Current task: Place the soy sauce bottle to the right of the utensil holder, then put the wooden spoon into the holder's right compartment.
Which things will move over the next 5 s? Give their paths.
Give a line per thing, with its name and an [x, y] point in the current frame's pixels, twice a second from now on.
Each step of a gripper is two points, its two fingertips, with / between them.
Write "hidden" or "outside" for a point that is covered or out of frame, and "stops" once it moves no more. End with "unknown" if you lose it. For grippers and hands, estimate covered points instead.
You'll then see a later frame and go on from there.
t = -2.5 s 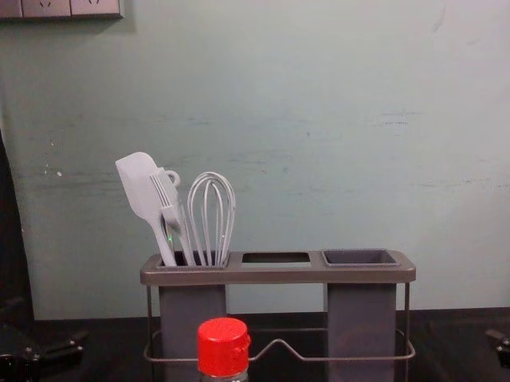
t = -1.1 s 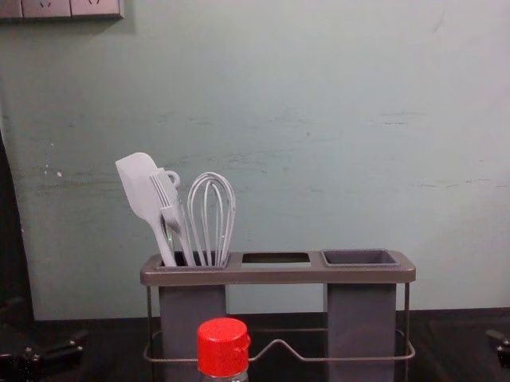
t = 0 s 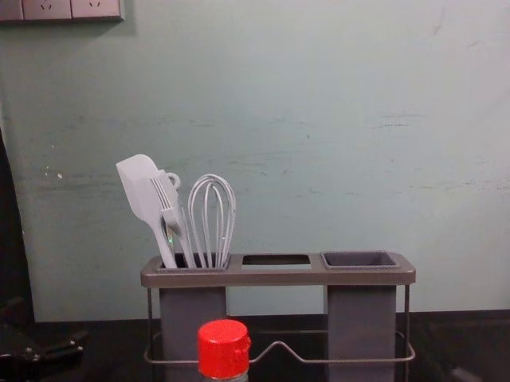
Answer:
soy sauce bottle with red cap: [223, 352] [223, 352] [223, 352] [223, 352] [223, 352] [223, 352] [227, 348] [233, 341] [305, 322] [454, 318] [504, 350]
robot's right gripper: outside outside/[431, 341] outside/[353, 346] outside/[291, 332] [177, 374]/[264, 323] [156, 364]/[246, 315] [171, 354]/[226, 325] [189, 330]/[223, 312] [258, 277]/[290, 263] [412, 264]/[438, 252] [498, 259]/outside

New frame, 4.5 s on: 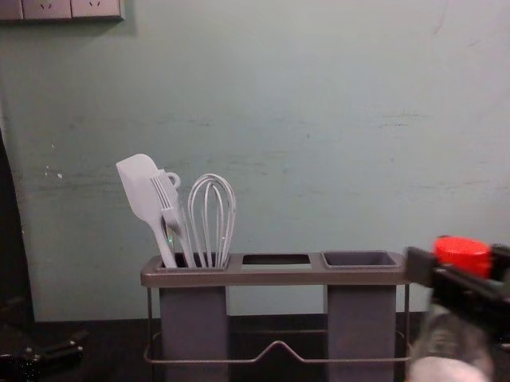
soy sauce bottle with red cap: [454, 318] [504, 350] [498, 333] [490, 317] [477, 309] [464, 311] [458, 313] [454, 314] [449, 316] [441, 319] [439, 319]
robot's right gripper: [412, 264]/[438, 252] [498, 259]/outside [494, 247]/outside [478, 226]/[499, 220] [460, 229]/[480, 225] [444, 233]/[464, 230] [441, 239]/[461, 235] [435, 241]/[454, 238] [431, 246]/[450, 242] [425, 246]/[453, 242] [424, 217]/[476, 208]

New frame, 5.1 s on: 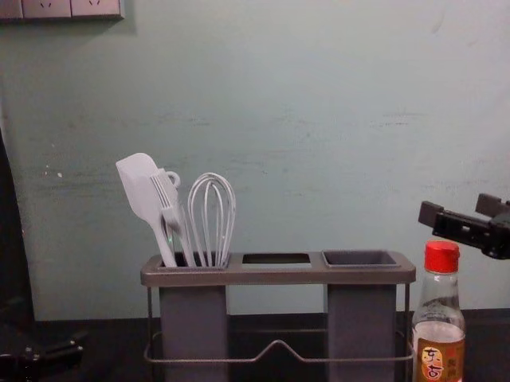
robot's right gripper: [424, 214]/[479, 203] [393, 251]/[462, 233] outside/[399, 361] outside outside outside outside outside outside outside outside

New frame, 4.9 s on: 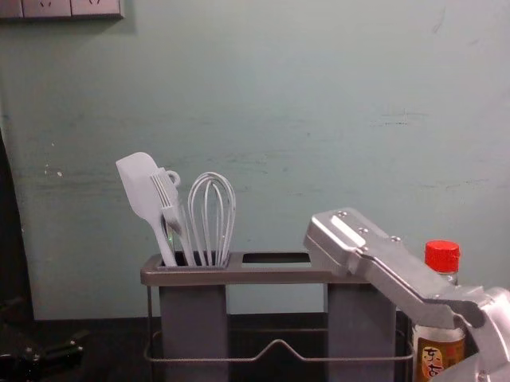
wooden spoon: hidden hidden hidden hidden hidden hidden [473, 309] [481, 310] [479, 290] [469, 257] [459, 224]
robot's right gripper: outside outside outside outside outside outside/[426, 365] [423, 325]/[487, 283] [441, 333]/[507, 287] [440, 331]/[505, 285] [439, 330]/[504, 284] [410, 230]/[474, 188]

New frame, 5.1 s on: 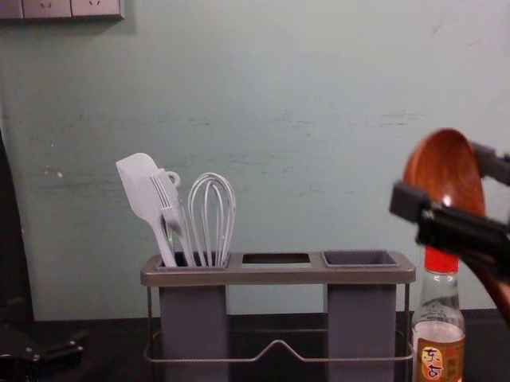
wooden spoon: [457, 217] [423, 165] [370, 122] [335, 116] [331, 125] [336, 168] [340, 187] [344, 206] [344, 226] [342, 245] [336, 253]
robot's right gripper: [398, 199]/[460, 159] [353, 105]/[406, 74] [307, 71]/[354, 42] [277, 67]/[322, 41] [285, 73]/[333, 51] [291, 121]/[338, 99] [302, 146]/[349, 124] [303, 160]/[350, 138] [305, 171]/[351, 148] [302, 179]/[356, 151] [310, 111]/[369, 84]

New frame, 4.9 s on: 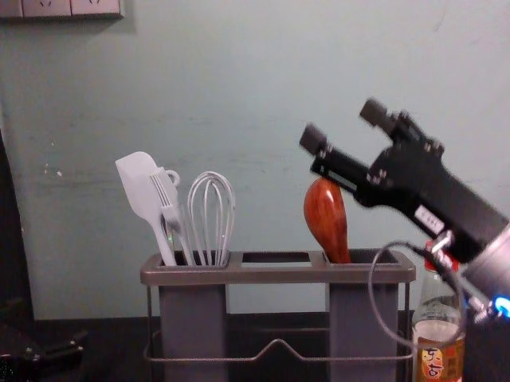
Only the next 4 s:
robot's right gripper: [306, 135]/[364, 108] [347, 32]/[410, 4] [463, 26]/outside [504, 201]/outside [493, 281]/outside [474, 283]/outside stops

